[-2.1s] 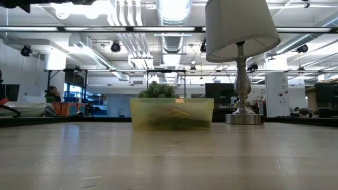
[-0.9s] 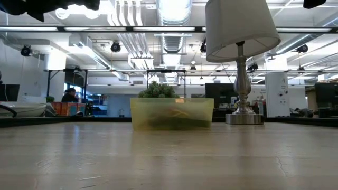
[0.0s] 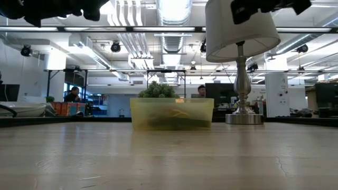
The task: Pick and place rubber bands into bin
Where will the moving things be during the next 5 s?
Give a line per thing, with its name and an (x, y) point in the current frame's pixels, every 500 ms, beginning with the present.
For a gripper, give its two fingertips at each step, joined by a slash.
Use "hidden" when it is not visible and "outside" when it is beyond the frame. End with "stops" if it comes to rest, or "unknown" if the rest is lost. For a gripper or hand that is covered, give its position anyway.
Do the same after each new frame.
robot's left gripper: outside outside (100, 2)/outside (93, 7)/(90, 4) (82, 3)/outside (97, 21)/(94, 16) (93, 18)/(87, 13) (95, 21)/(89, 15) (94, 30)/(88, 25) (84, 32)/(77, 27) (88, 37)/(83, 32)
robot's right gripper: outside outside (274, 4)/(271, 6) (264, 8)/(262, 9) (264, 9)/(262, 10) (264, 8)/(262, 9) (265, 9)/(263, 11) (265, 9)/(263, 11) (267, 17)/(265, 19) (267, 17)/(265, 19) (264, 19)/(262, 20)

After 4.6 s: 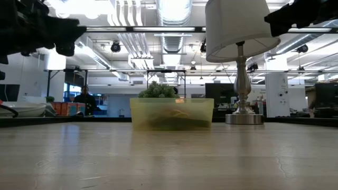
robot's left gripper: (87, 34)/(80, 29) (89, 38)/(83, 33) (88, 39)/(82, 36) (85, 39)/(79, 35) (88, 44)/(83, 40) (88, 43)/(83, 40) (87, 43)/(82, 39) (87, 43)/(82, 39) (87, 43)/(82, 39) (88, 47)/(83, 43) (88, 47)/(84, 44)
robot's right gripper: (267, 17)/(265, 19) (264, 20)/(261, 21) (265, 20)/(263, 22) (277, 16)/(274, 17) (273, 18)/(271, 20) (269, 30)/(267, 31) (269, 40)/(266, 42) (276, 35)/(273, 37) (275, 36)/(272, 37) stops

